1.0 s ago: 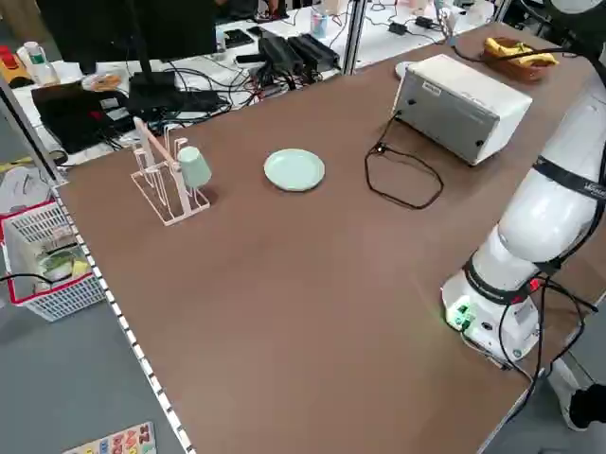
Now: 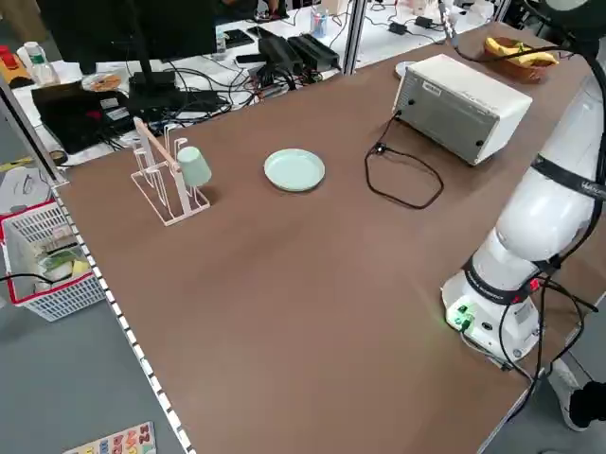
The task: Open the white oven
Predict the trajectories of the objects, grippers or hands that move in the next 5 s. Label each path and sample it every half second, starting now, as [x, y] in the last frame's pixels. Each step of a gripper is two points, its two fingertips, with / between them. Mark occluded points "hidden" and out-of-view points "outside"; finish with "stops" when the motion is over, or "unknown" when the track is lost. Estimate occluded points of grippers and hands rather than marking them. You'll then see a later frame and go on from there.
robot gripper: outside outside [460, 57]/[473, 62] [465, 61]/[478, 67] [472, 69]/[485, 75] [480, 77]/[492, 83] [484, 81]/[495, 86] [485, 82]/[495, 87] [486, 83]/[495, 87] [487, 83]/[495, 87] [494, 80]/[503, 83]

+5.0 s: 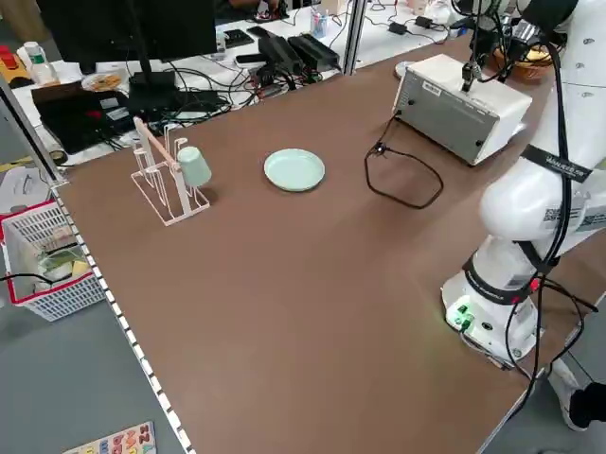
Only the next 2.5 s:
robot gripper: [494, 80]/[503, 83] [492, 76]/[503, 81] [446, 44]/[457, 47] [419, 26]/[429, 26] outside outside

